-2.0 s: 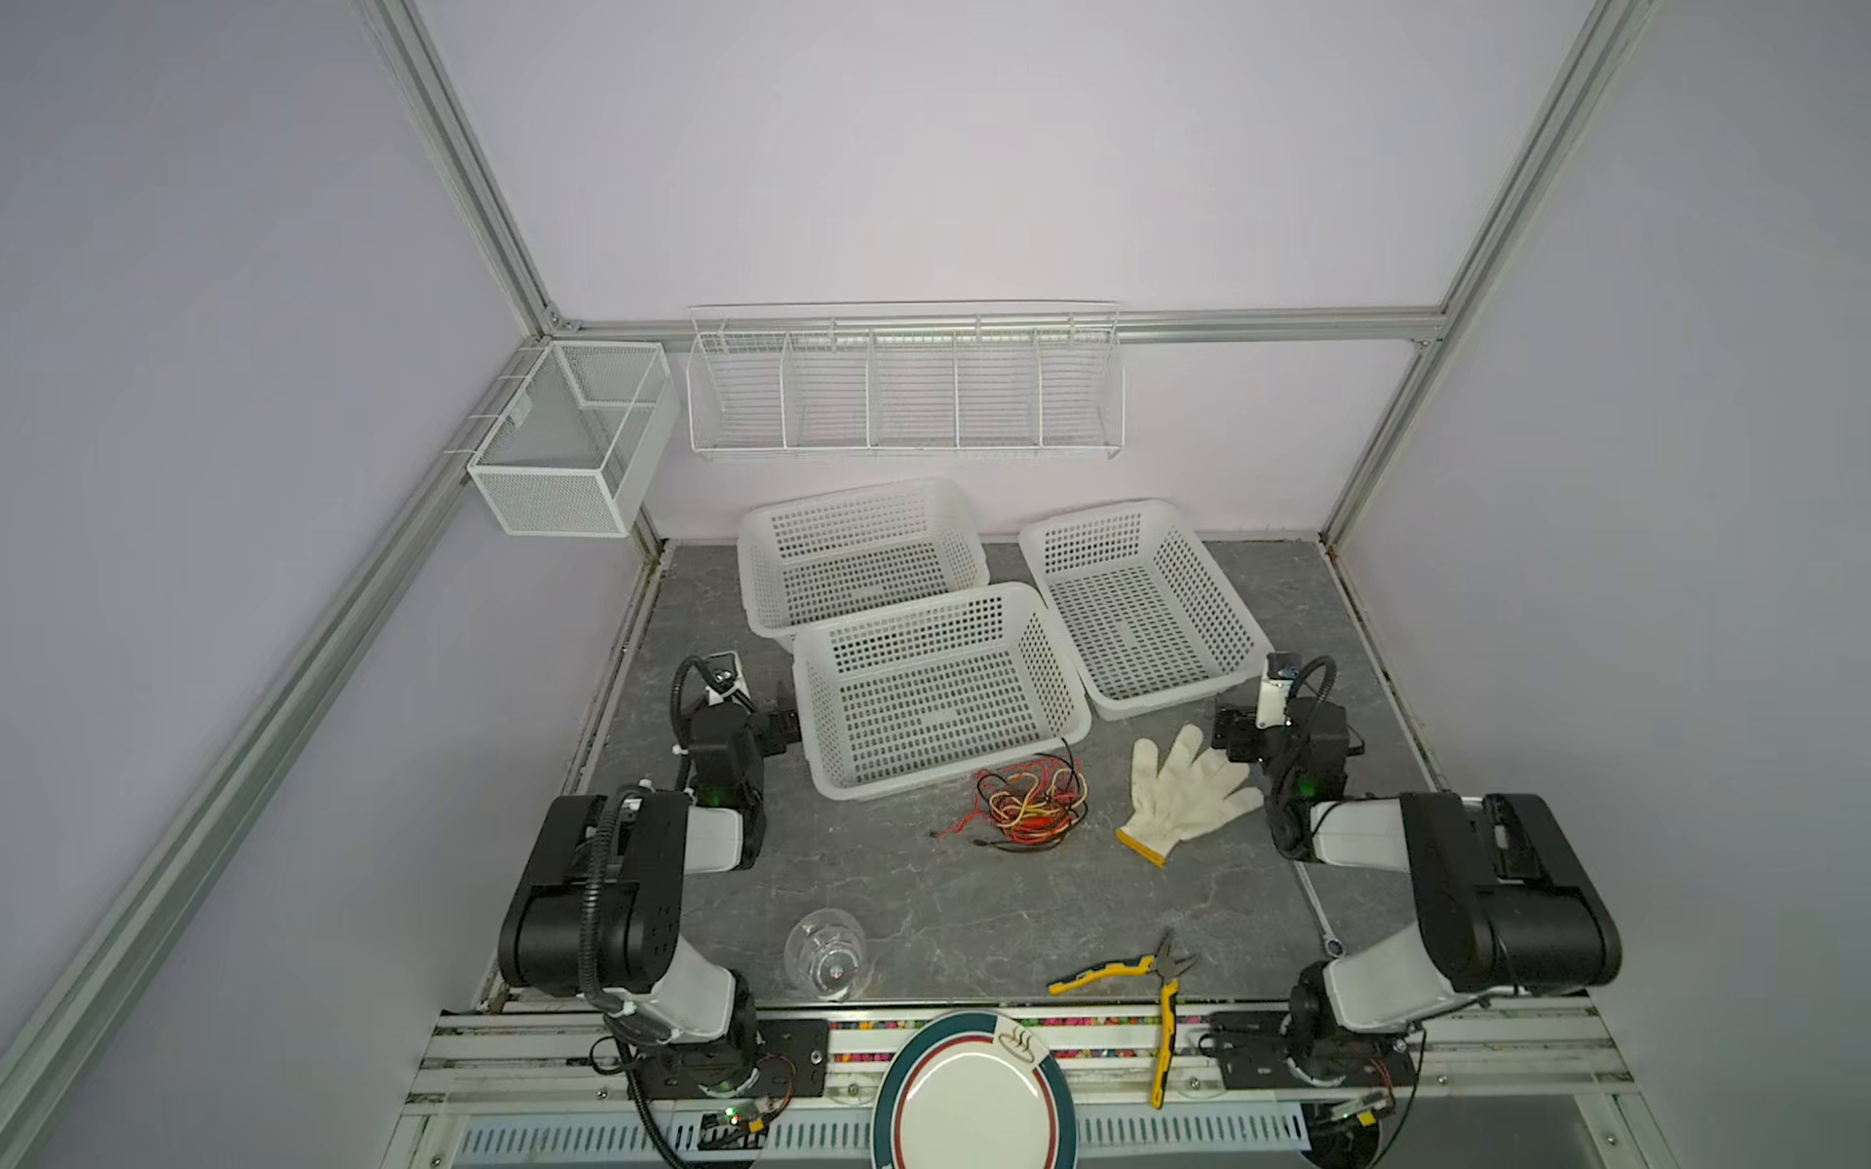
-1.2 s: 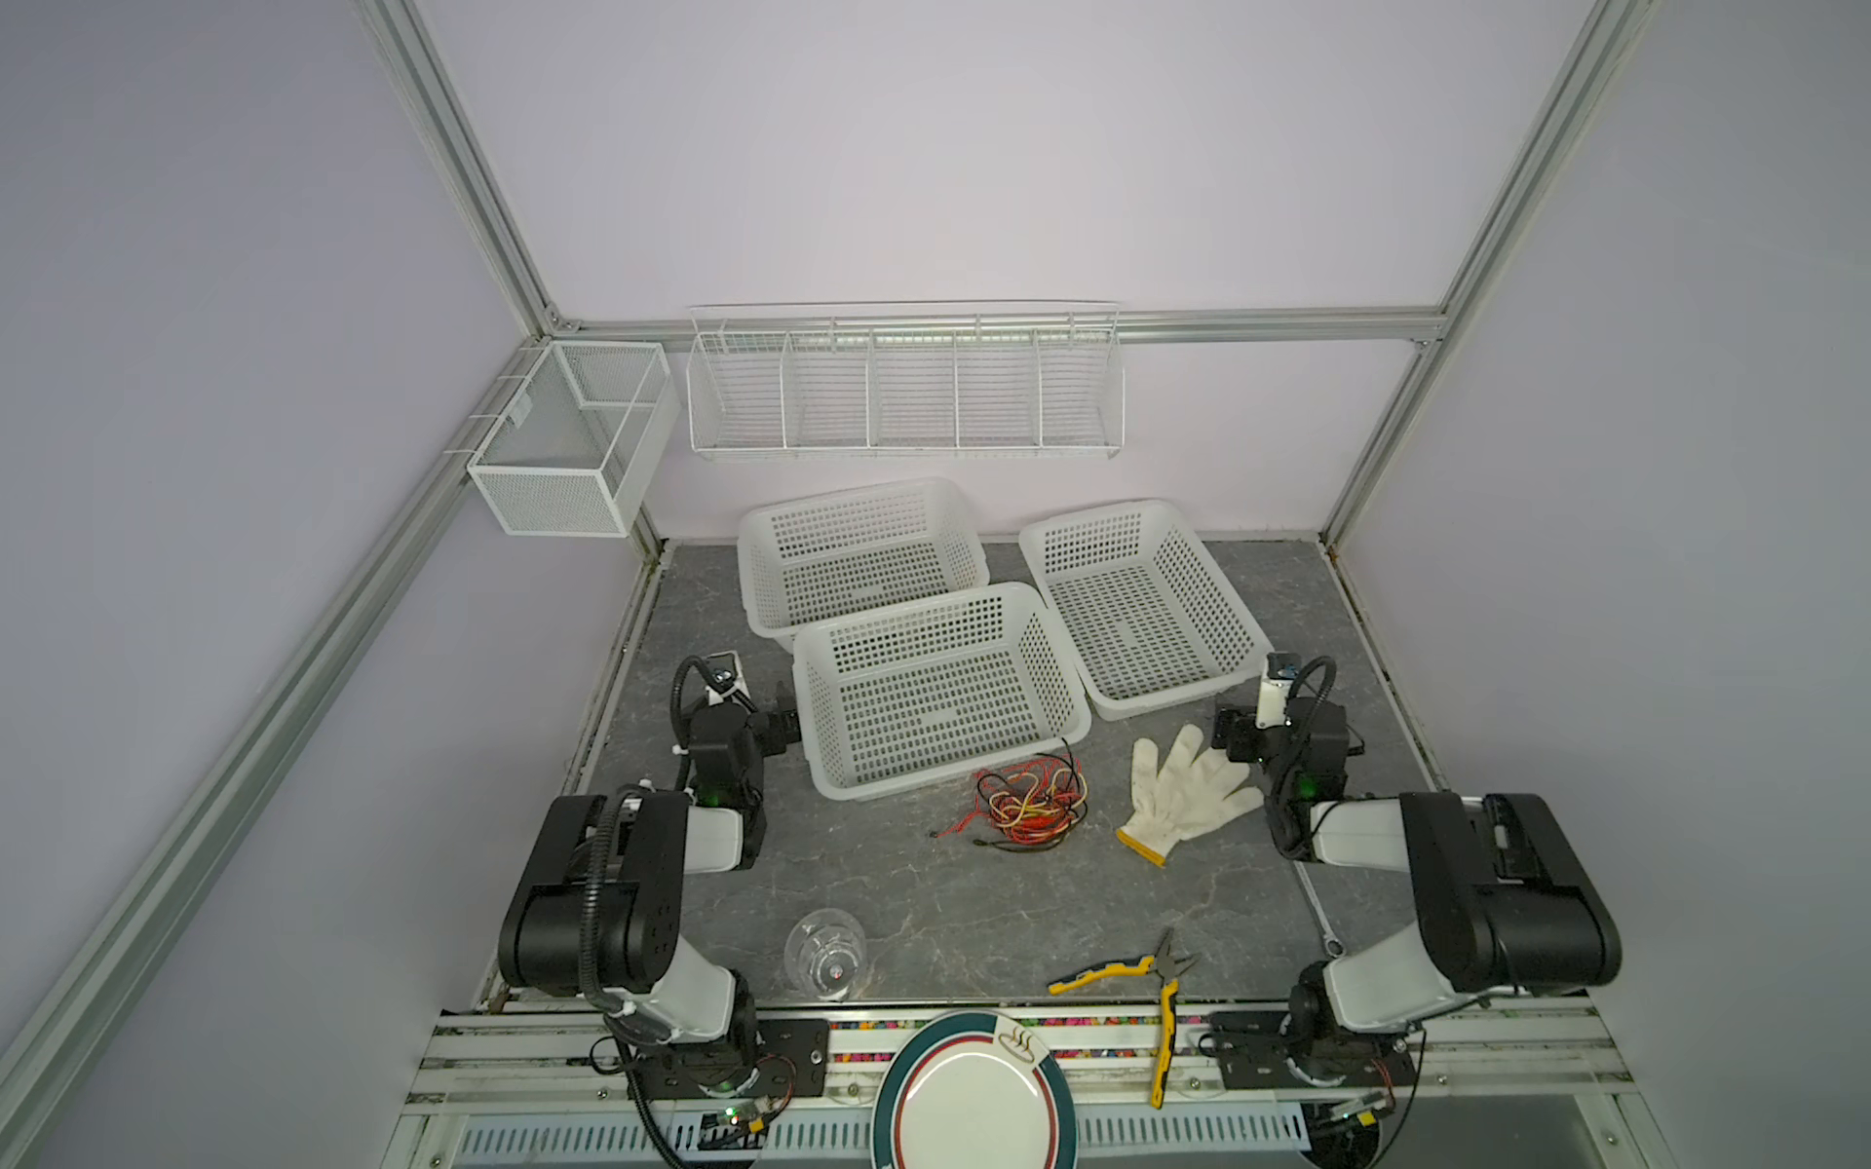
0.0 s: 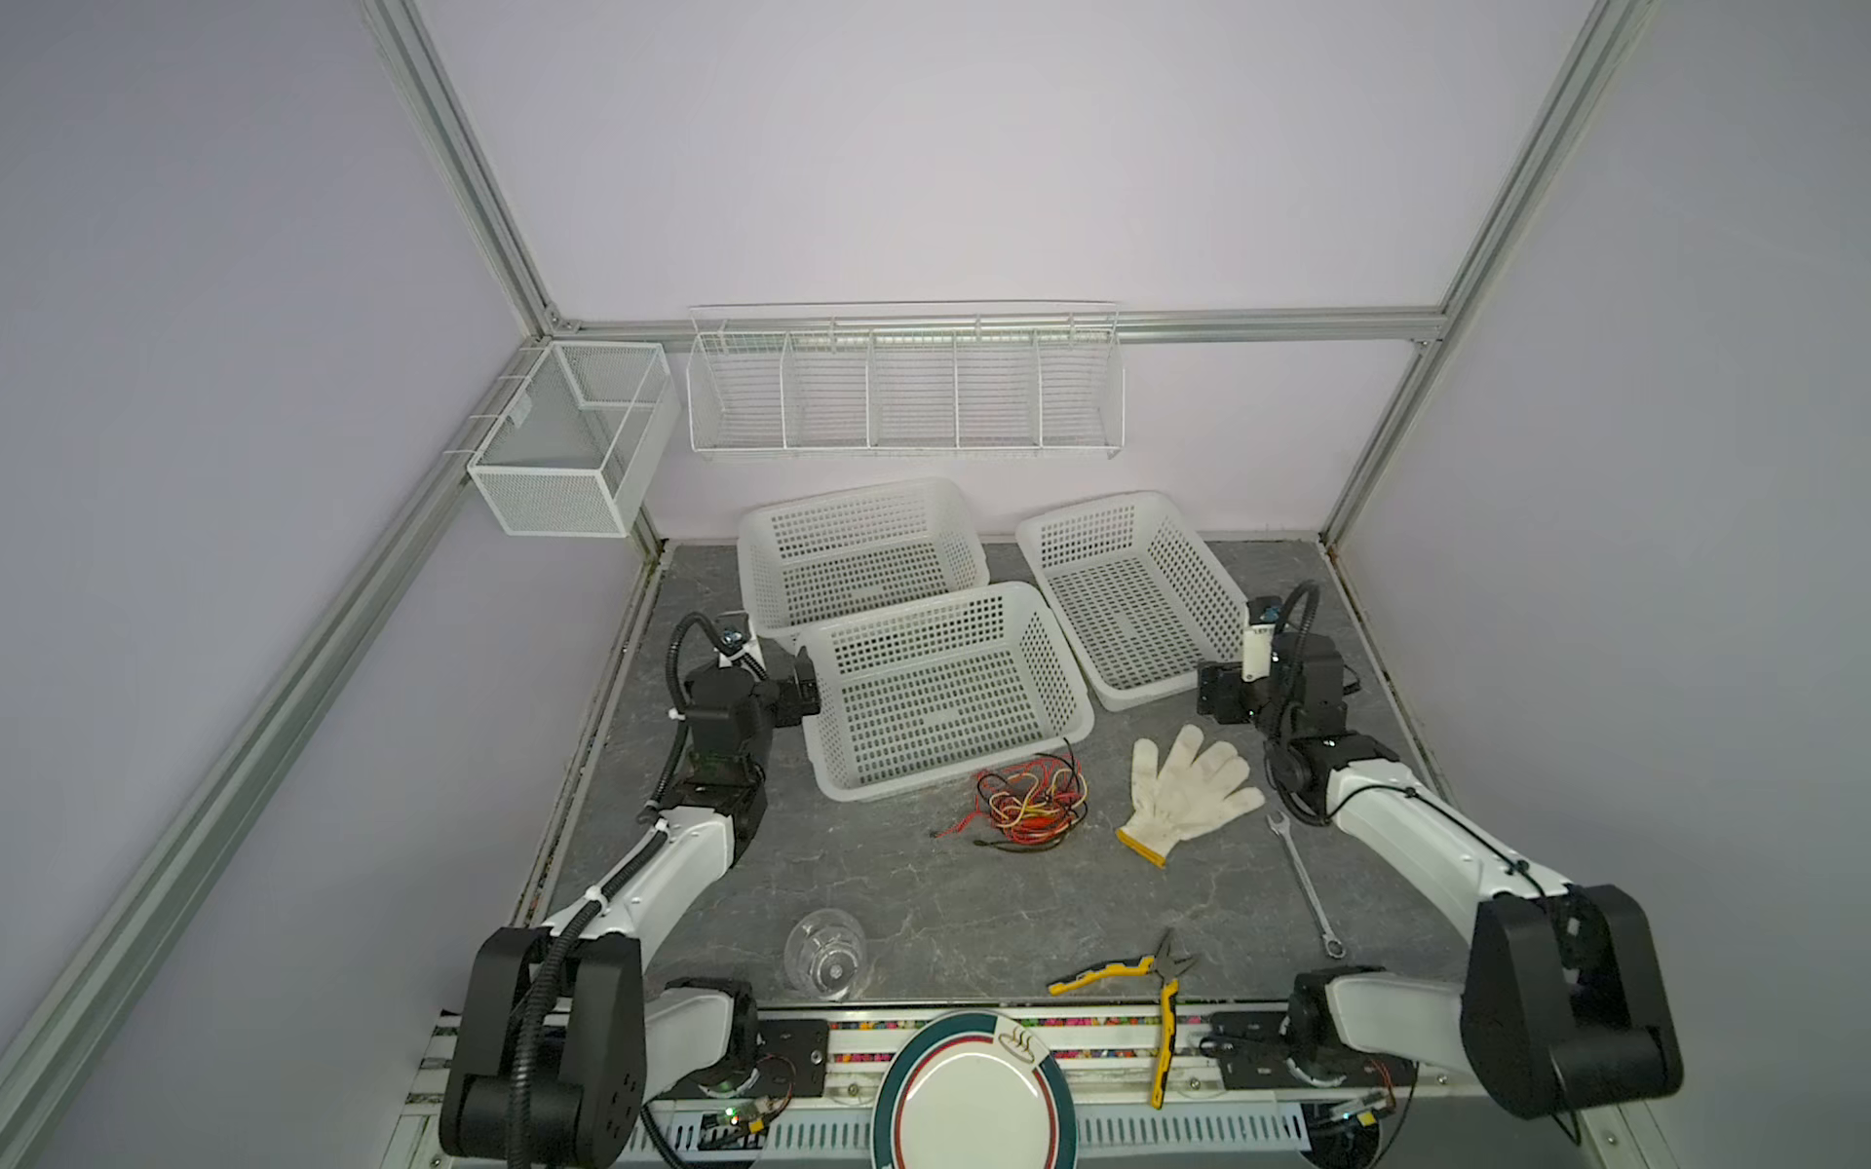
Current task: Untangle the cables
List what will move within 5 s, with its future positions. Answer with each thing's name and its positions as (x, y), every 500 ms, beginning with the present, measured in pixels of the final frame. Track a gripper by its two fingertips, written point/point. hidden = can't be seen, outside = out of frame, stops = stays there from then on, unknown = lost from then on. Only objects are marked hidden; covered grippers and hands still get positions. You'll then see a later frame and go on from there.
black cable: (1041, 801) (1041, 801) (1041, 801) (1041, 801) (1041, 801) (1041, 801) (1045, 797) (1068, 775) (1079, 762) (1076, 754) (1077, 723)
black cable: (1032, 812) (1032, 812) (1032, 812) (1032, 812) (1032, 812) (1032, 812) (1037, 813) (1059, 814) (1072, 817) stops
red cable: (1020, 807) (1020, 807) (1020, 807) (1020, 807) (1020, 807) (1020, 807) (1026, 807) (1057, 811) (1076, 812) stops
yellow cable: (1032, 801) (1032, 801) (1032, 801) (1032, 801) (1032, 801) (1032, 801) (1038, 803) (1065, 812) (1081, 818) stops
left gripper: (804, 652)/(810, 687) (903, 675)/(895, 698) (988, 739)/(976, 760) (1003, 734)/(988, 754) (1016, 729)/(1003, 750) (1021, 730)/(1008, 750) (1011, 735)/(1000, 756) (1011, 743)/(1002, 764) (1023, 761)/(1016, 779) (1058, 750)/(1052, 763) (1091, 688)/(1086, 699)
right gripper: (1199, 669)/(1202, 693) (1134, 696)/(1149, 722) (1073, 774)/(1088, 792) (1067, 763)/(1079, 780) (1062, 752)/(1074, 769) (1059, 749)/(1069, 764) (1064, 739)/(1070, 748) (1079, 679)/(1085, 688) (1081, 638)/(1086, 647) (1072, 630)/(1078, 639) (1087, 655)/(1093, 668)

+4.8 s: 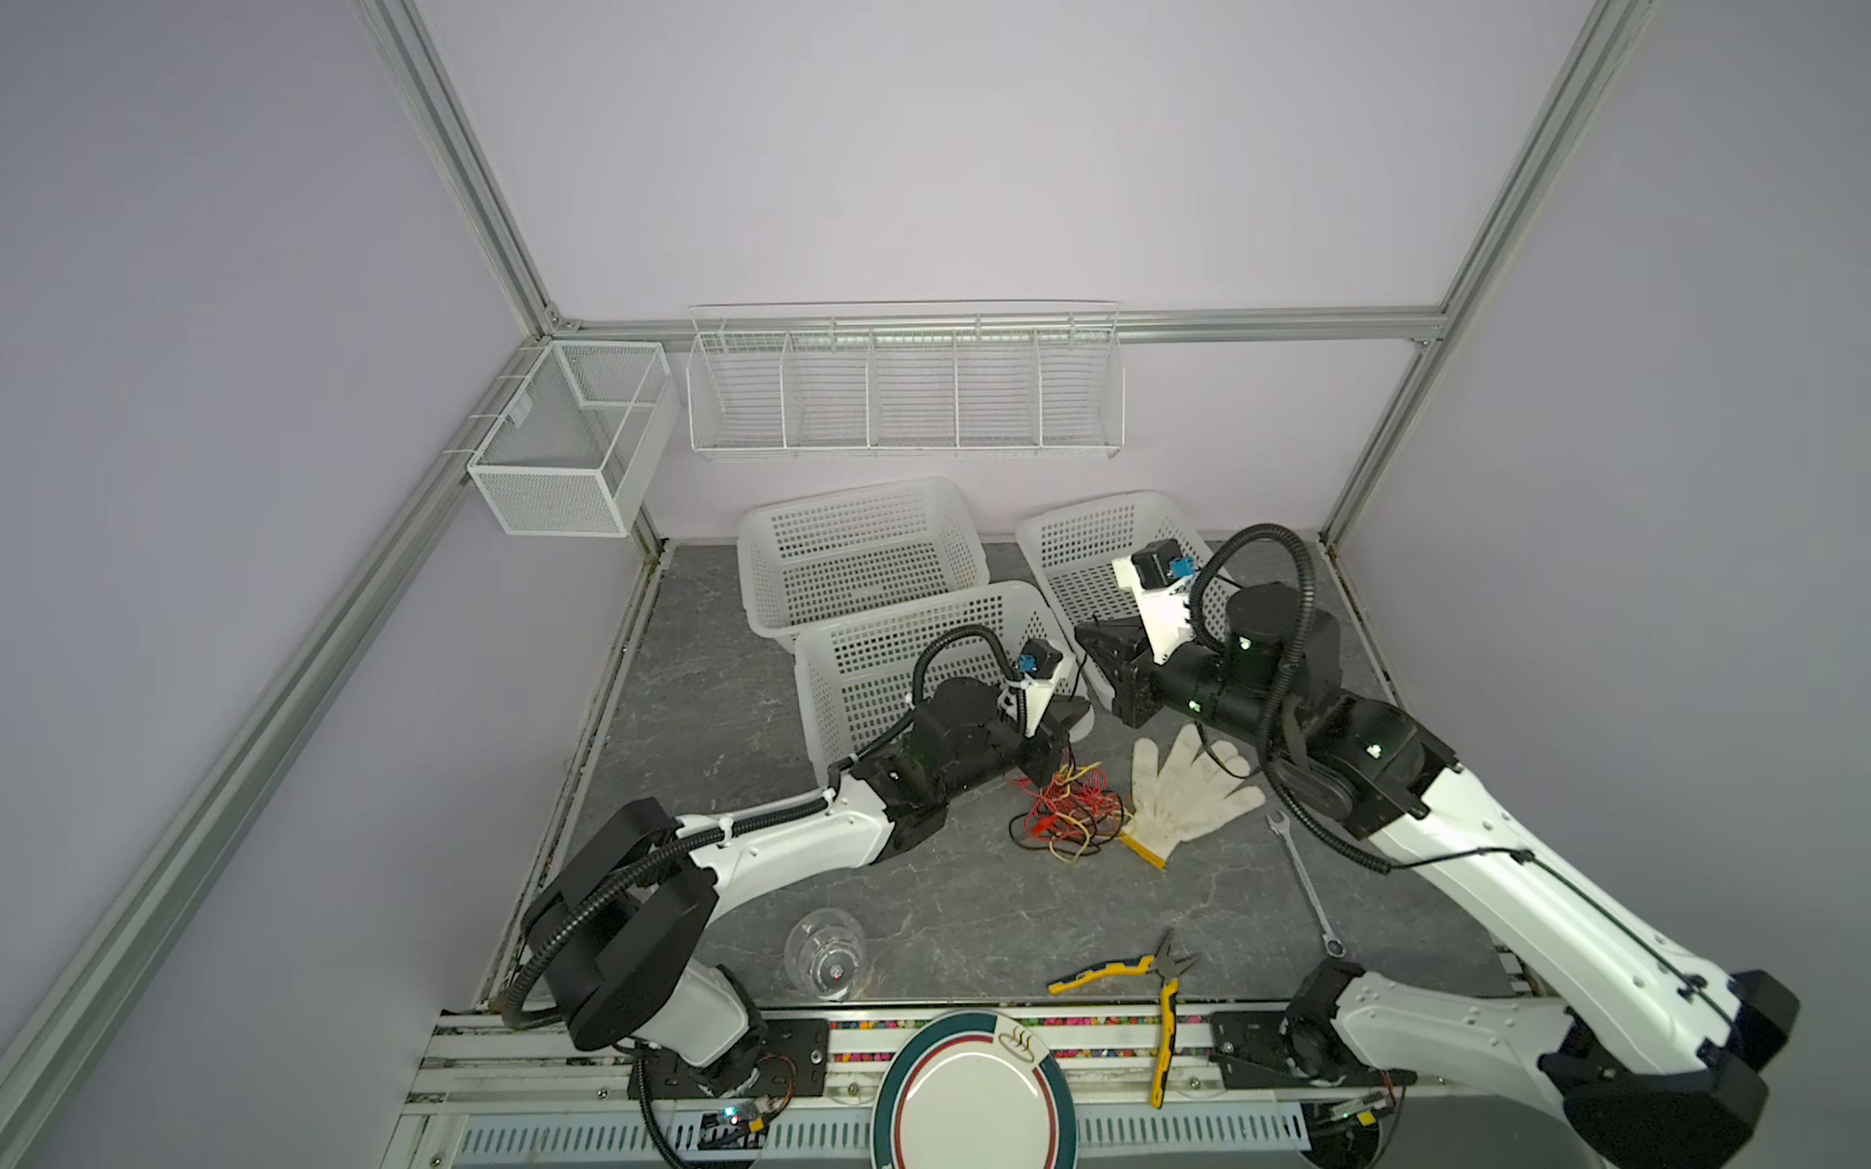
black cable: (1076, 745) (1078, 689) (1086, 659) (1096, 659) (1131, 669) (1129, 672) (1136, 652) (1136, 642) (1083, 694) (1041, 669) (1003, 599)
black cable: (1067, 815) (1087, 810) (1102, 809) (1115, 803) (1127, 777) (1114, 772) (1099, 791) (1086, 811) (1080, 817) stops
red cable: (1070, 807) (1077, 788) (1085, 781) (1098, 782) (1114, 776) (1105, 779) (1086, 795) (1065, 812) (1042, 825) stops
yellow cable: (1073, 812) (1086, 791) (1095, 781) (1102, 780) (1119, 770) (1109, 771) (1099, 789) (1089, 809) (1066, 822) (1055, 839) (1055, 842)
white work glove with yellow cuff: (1184, 795) (1184, 797) (1184, 798) (1184, 798) (1184, 798) (1184, 798) (1166, 799) (1143, 801) (1114, 803) stops
left gripper: (1085, 704)/(1079, 716) (1101, 664)/(1097, 674) (1119, 649)/(1115, 659) (1104, 685)/(1102, 706) (1062, 770)/(1058, 790) (1076, 784)/(1071, 800) (1096, 741)/(1090, 754) (1109, 690)/(1104, 701) (1101, 646)/(1097, 655) (1070, 602)/(1067, 611) (1009, 593)/(1006, 602)
right gripper: (1076, 628)/(1082, 637) (1103, 694)/(1111, 714) (1108, 728)/(1119, 752) (1106, 711)/(1115, 726) (1112, 672)/(1117, 682) (1102, 663)/(1107, 672) (1108, 646)/(1114, 655) (1116, 630)/(1122, 640) (1109, 638)/(1118, 657) (1093, 678)/(1105, 698) (1090, 690)/(1102, 710)

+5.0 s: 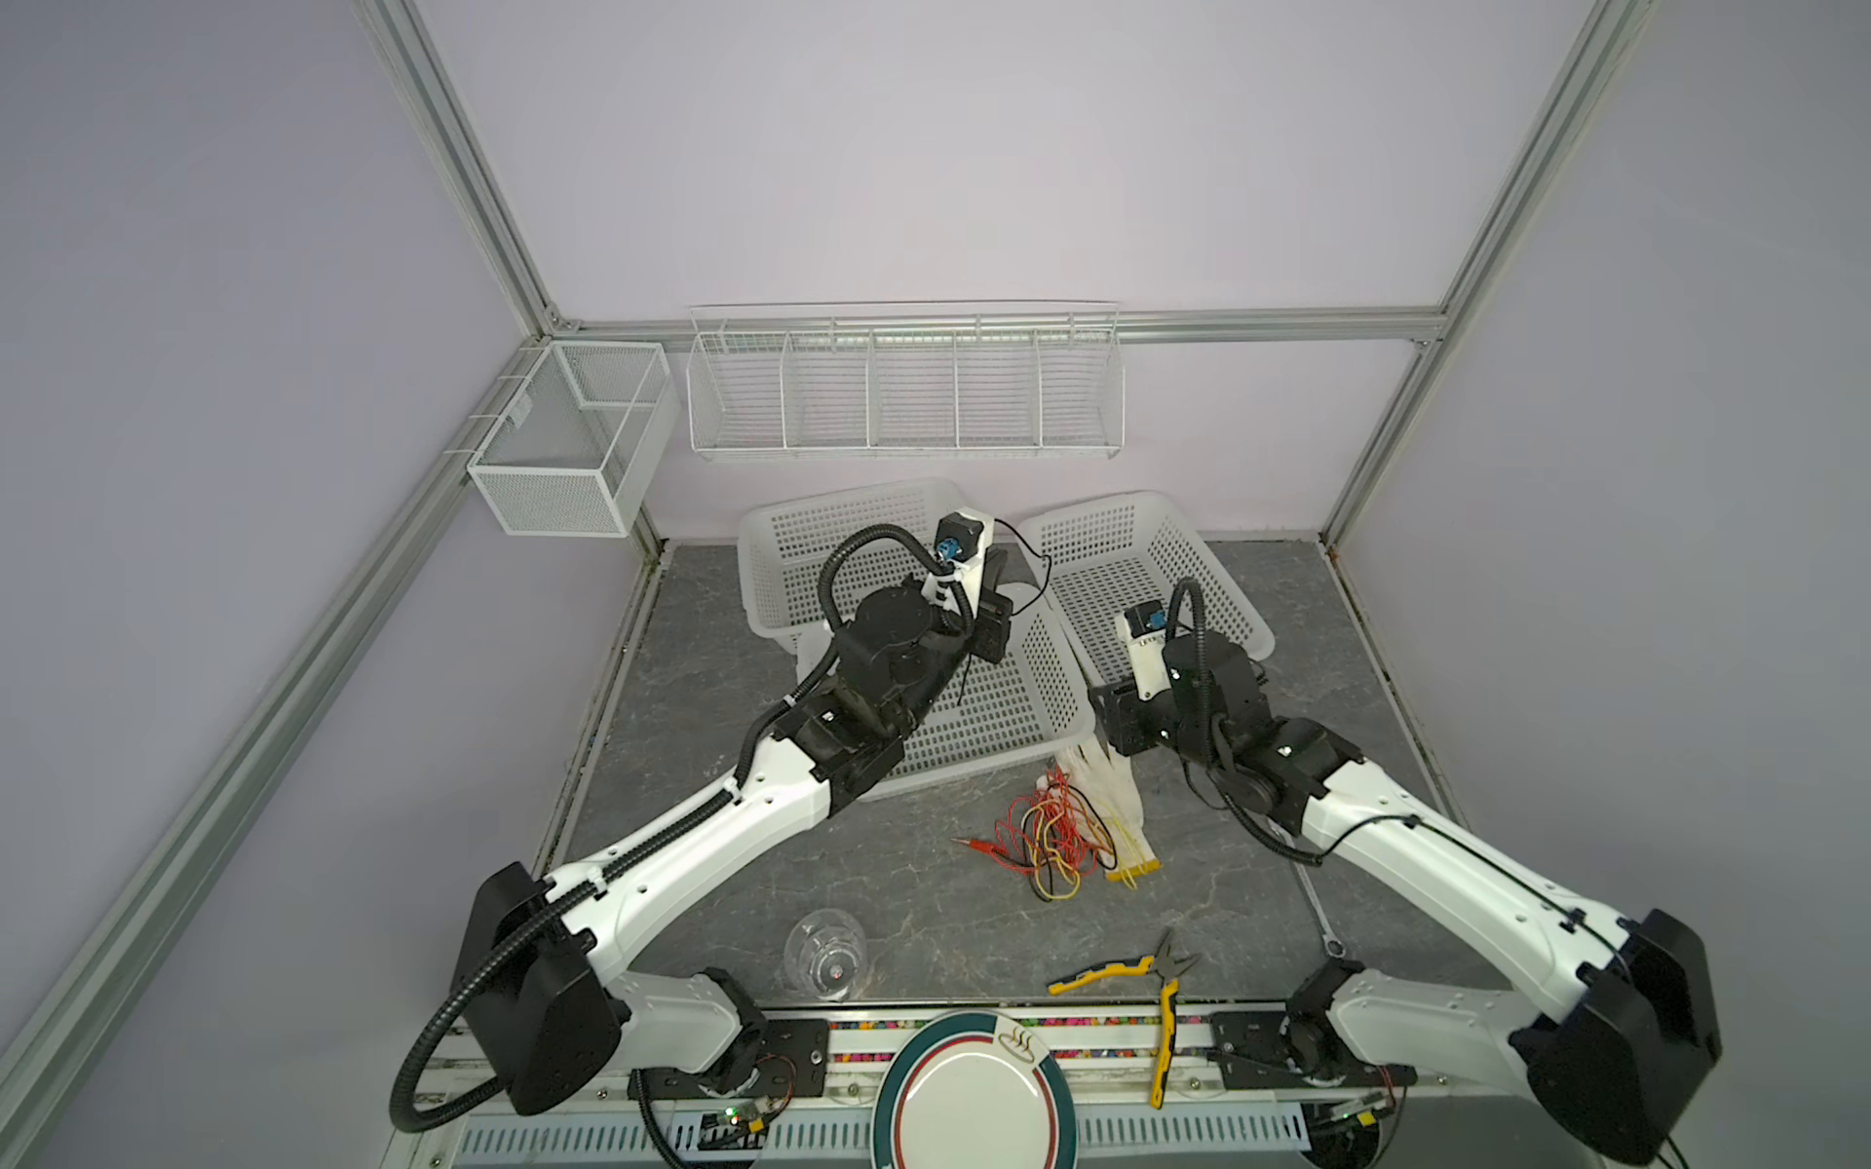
black cable: (1003, 599) (973, 660) (969, 670) (993, 691) (1000, 696) (995, 696) (985, 696) stops
black cable: (1076, 830) (1076, 830) (1076, 830) (1076, 830) (1076, 830) (1076, 829) (1076, 827) (1070, 789) (1065, 770) (1062, 740) (1063, 729)
left gripper: (1009, 593)/(1006, 602) (991, 678)/(985, 687) (984, 678)/(978, 694) (994, 666)/(986, 698) (1004, 694)/(990, 724) (1003, 703)/(990, 731) (1009, 704)/(994, 731) (1058, 748)/(1044, 774) (1049, 770)/(1039, 792) (1044, 735)/(1038, 746) (1055, 664)/(1050, 673)
right gripper: (1090, 690)/(1102, 710) (1076, 707)/(1088, 728) (1068, 749)/(1080, 769) (1065, 769)/(1076, 789) (1050, 816)/(1060, 829) (1036, 801)/(1044, 811) (1038, 763)/(1044, 772) (1061, 681)/(1067, 690) (1069, 659)/(1074, 668) (1086, 641)/(1092, 649) (1090, 682)/(1101, 702)

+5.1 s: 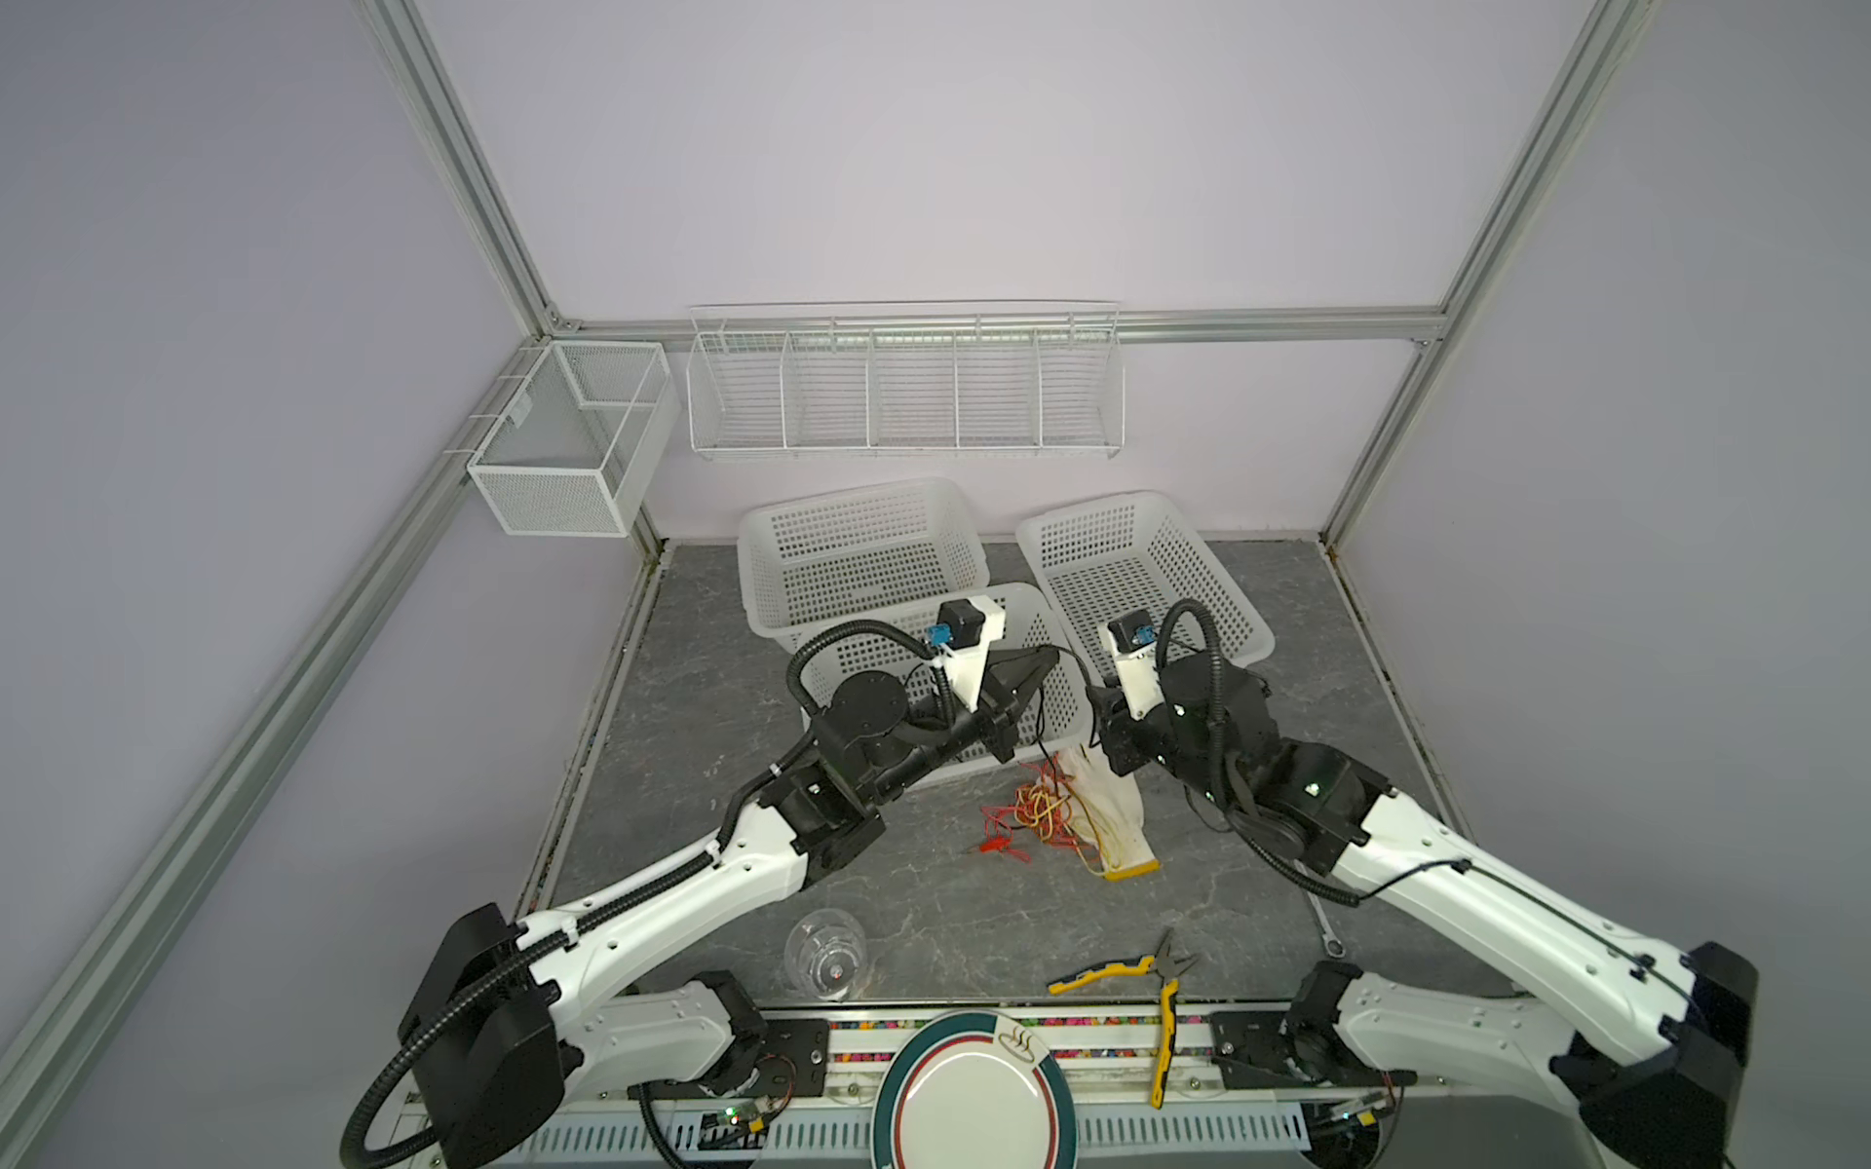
black cable: (1064, 728) (1060, 700) (1060, 680) (1050, 662) (1028, 660) (985, 667) (953, 684) (950, 703) stops
left gripper: (1058, 649)/(1052, 658) (1060, 614)/(1054, 623) (1065, 591)/(1059, 600) (1046, 588)/(1040, 597) (1020, 615)/(1014, 624) (978, 649)/(972, 658) (947, 666)/(940, 677) (953, 651)/(941, 665) (959, 636)/(944, 651) (957, 648)/(942, 664) (954, 675)/(939, 693)
right gripper: (1090, 693)/(1102, 716) (1067, 749)/(1080, 769) (1039, 781)/(1053, 799) (1046, 738)/(1054, 749) (1045, 681)/(1051, 690) (1004, 666)/(1009, 675) (973, 672)/(981, 684) (1012, 683)/(1023, 703) (1047, 682)/(1058, 705) (1058, 691)/(1070, 714) (1068, 709)/(1080, 731)

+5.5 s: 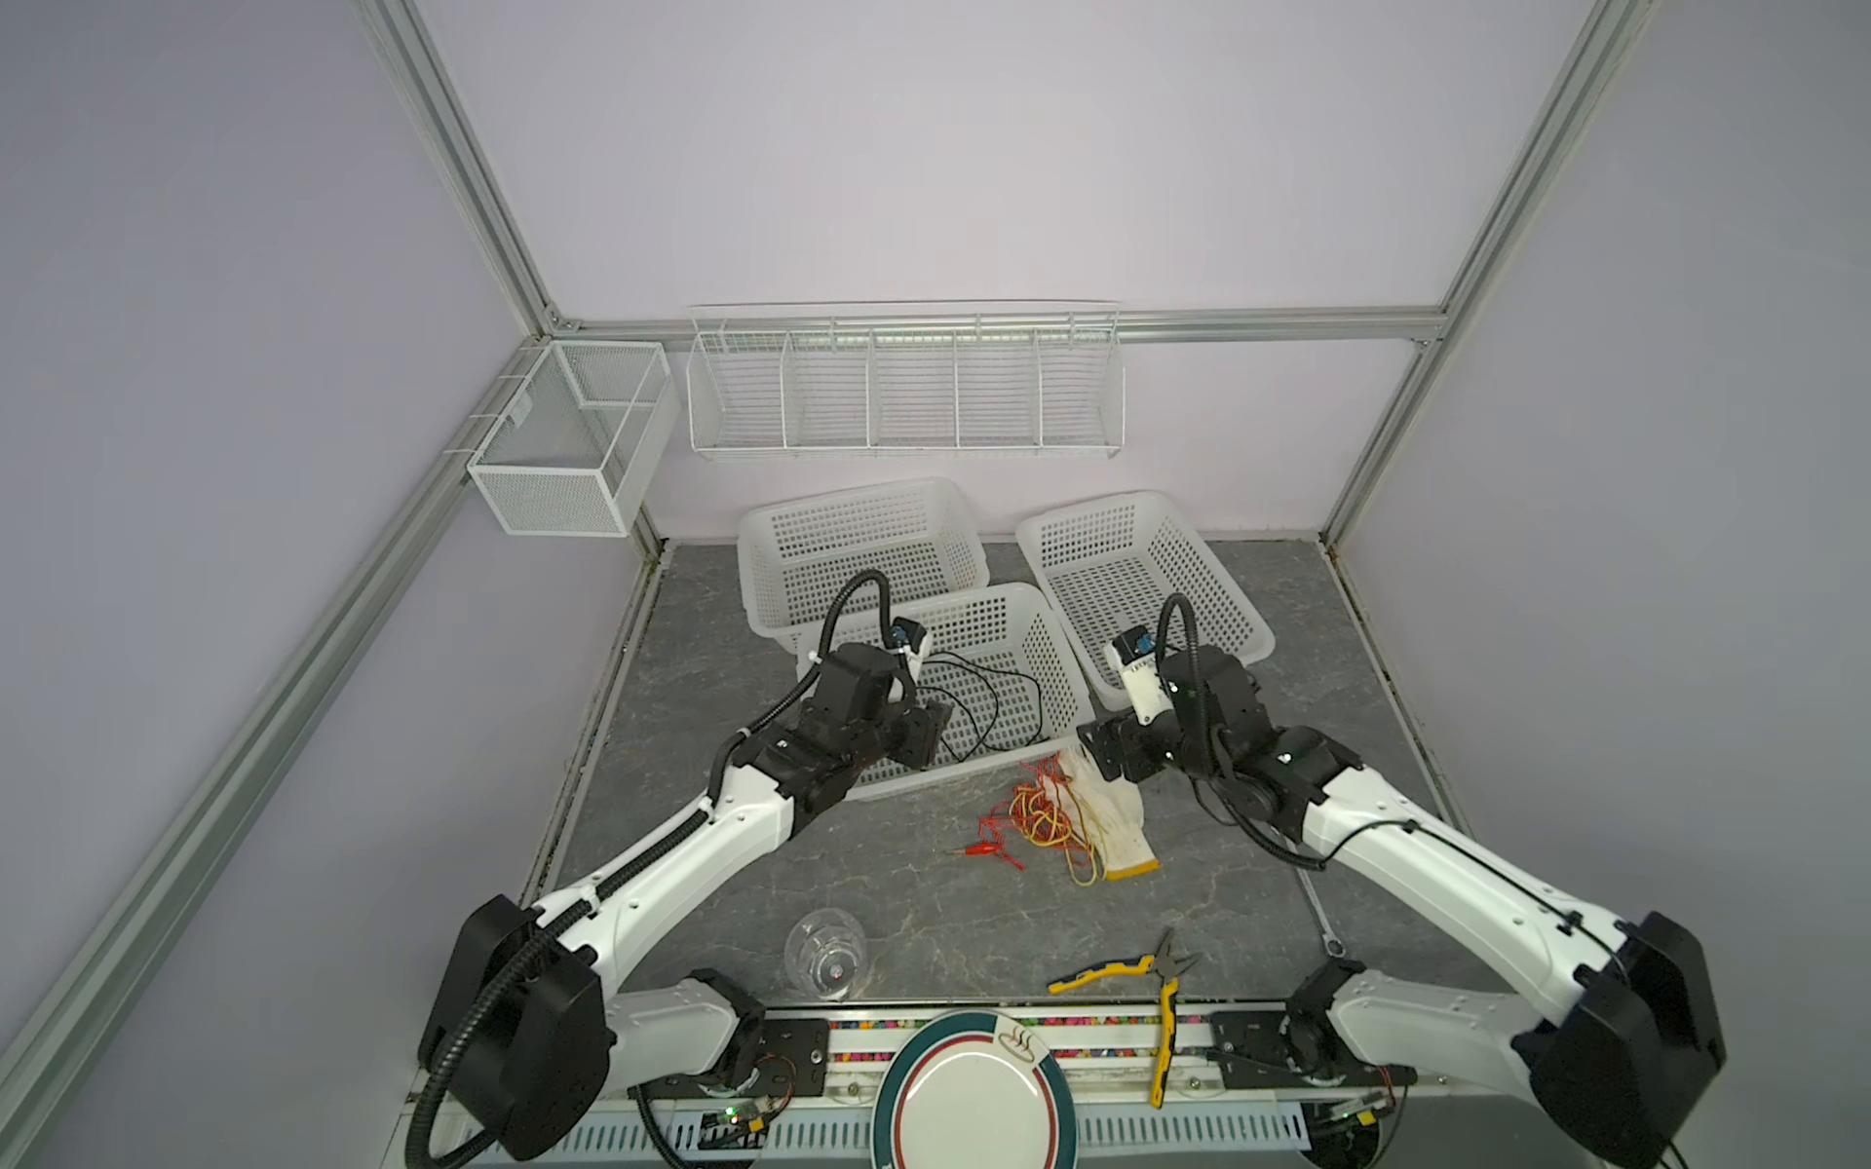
left gripper: (950, 704)/(935, 725) (984, 747)/(970, 765) (999, 760)/(984, 777) (1007, 765)/(992, 782) (1028, 781)/(1013, 801) (1053, 789)/(1041, 806) (1048, 796)/(1038, 809) (1019, 813)/(1011, 823) (994, 829)/(989, 838) (989, 832)/(983, 841) (1029, 815)/(1013, 832)
right gripper: (1079, 728)/(1090, 748) (1065, 806)/(1077, 822) (1058, 809)/(1069, 824) (1061, 795)/(1069, 806) (1062, 781)/(1068, 790) (1061, 777)/(1067, 786) (1090, 784)/(1096, 793) (1142, 789)/(1148, 798) (1191, 787)/(1196, 796) (1226, 784)/(1229, 792) (1173, 728)/(1178, 736)

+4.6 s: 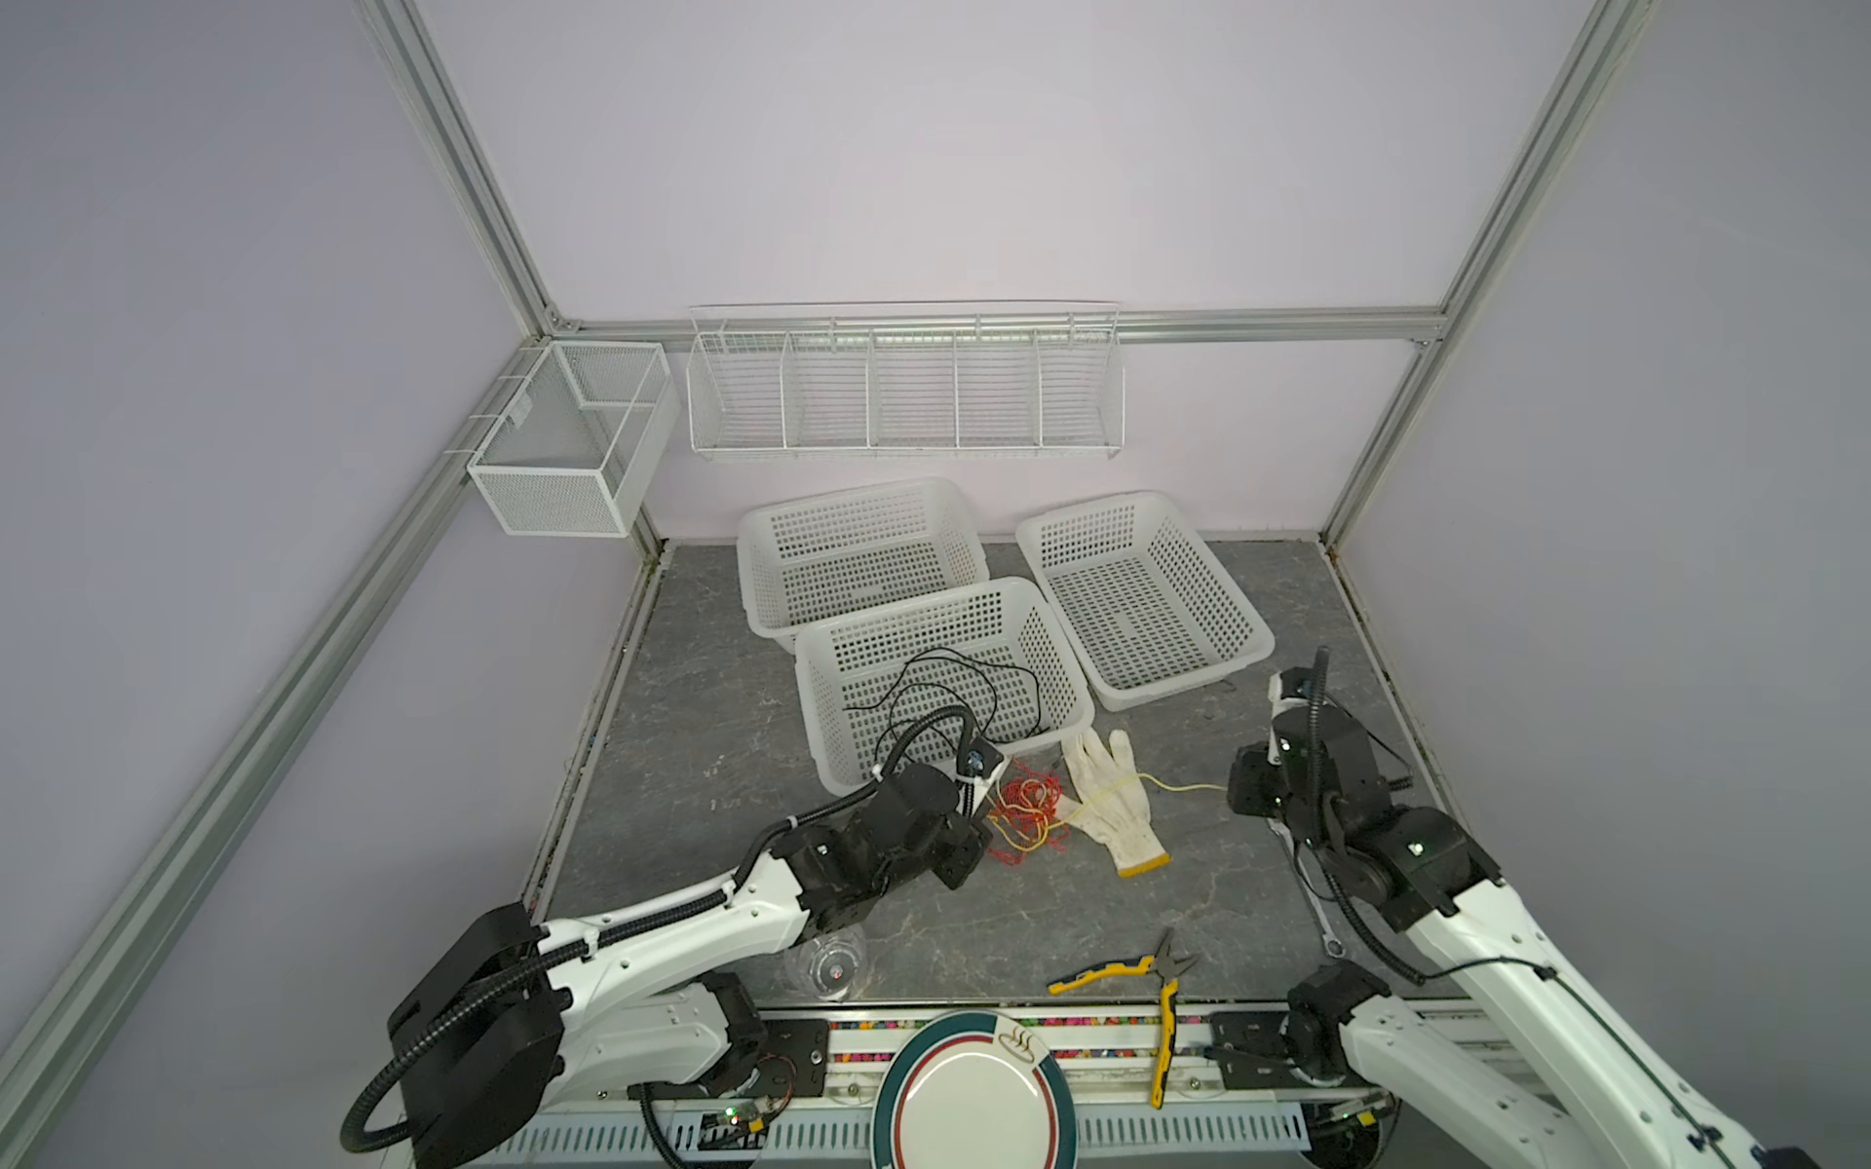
yellow cable: (1070, 810) (1088, 818) (1070, 804) (1064, 790) (1064, 779) (1064, 774) (1064, 774) (1059, 774) (1018, 743) (969, 703) (919, 663)
left gripper: (988, 833)/(982, 842) (1035, 812)/(1017, 830) (1076, 786)/(1061, 804) (1075, 764)/(1067, 775) (1073, 757)/(1067, 766) (1073, 758)/(1067, 767) (1075, 764)/(1070, 773) (1064, 761)/(1058, 770) (1032, 737)/(1026, 747) (995, 709)/(989, 720) (958, 681)/(952, 692)
right gripper: (1231, 783)/(1234, 792) (1164, 719)/(1169, 728) (1096, 696)/(1102, 704) (1102, 709)/(1114, 728) (1128, 769)/(1140, 791) (1090, 791)/(1105, 811) (1090, 784)/(1103, 802) (1102, 772)/(1111, 787) (1110, 775)/(1118, 789) (1116, 783)/(1123, 796) (1121, 790)/(1127, 802)

